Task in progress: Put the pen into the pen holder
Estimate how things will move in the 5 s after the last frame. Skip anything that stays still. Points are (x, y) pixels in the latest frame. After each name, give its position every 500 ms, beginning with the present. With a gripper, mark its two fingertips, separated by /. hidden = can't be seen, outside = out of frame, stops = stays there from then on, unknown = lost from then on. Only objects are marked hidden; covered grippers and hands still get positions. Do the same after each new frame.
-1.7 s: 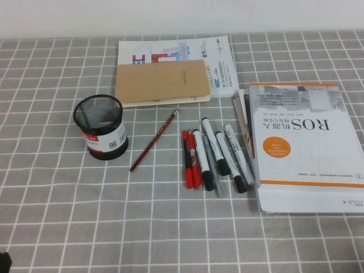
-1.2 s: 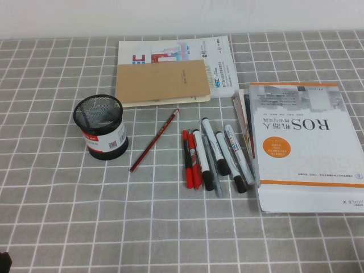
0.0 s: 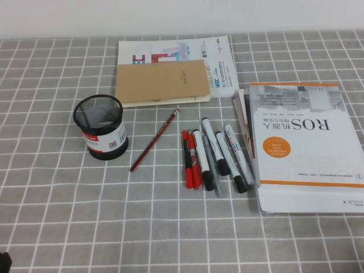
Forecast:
red and black pen: (187, 159) (187, 159) (187, 159) (187, 159) (187, 159) (187, 159) (187, 159) (187, 159) (184, 159) (179, 160) (174, 161)
red gel pen: (194, 160) (194, 160) (194, 160) (194, 160) (194, 160) (194, 160) (194, 160) (194, 160) (191, 160) (187, 160) (181, 161)
white marker with black cap: (203, 160) (203, 160) (203, 160) (203, 160) (203, 160) (203, 160) (203, 160) (203, 160) (199, 160) (195, 160) (189, 160)
grey pen: (213, 166) (213, 166) (213, 166) (213, 166) (213, 166) (213, 166) (213, 166) (213, 166) (209, 167) (204, 167) (198, 168)
white marker with black cap: (216, 147) (216, 147) (216, 147) (216, 147) (216, 147) (216, 147) (216, 147) (216, 147) (212, 147) (208, 148) (202, 148)
robot's right gripper: outside outside outside outside outside (333, 181)/(333, 181) (258, 137)/(260, 137) (226, 145)/(241, 139) (232, 150)/(247, 143) (224, 161)/(236, 154) (215, 164)/(225, 160)

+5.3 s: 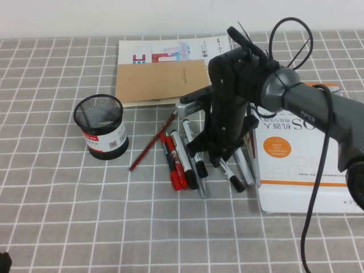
white marker with black cap: (225, 165) (193, 107) (101, 42) (100, 106) (99, 109) stops
robot's right gripper: (216, 160)/(221, 158) (186, 102)/(192, 100) (94, 45)/(100, 41) (87, 84)/(103, 76) (121, 69)/(122, 68) (249, 137)/(249, 137) outside outside outside outside outside

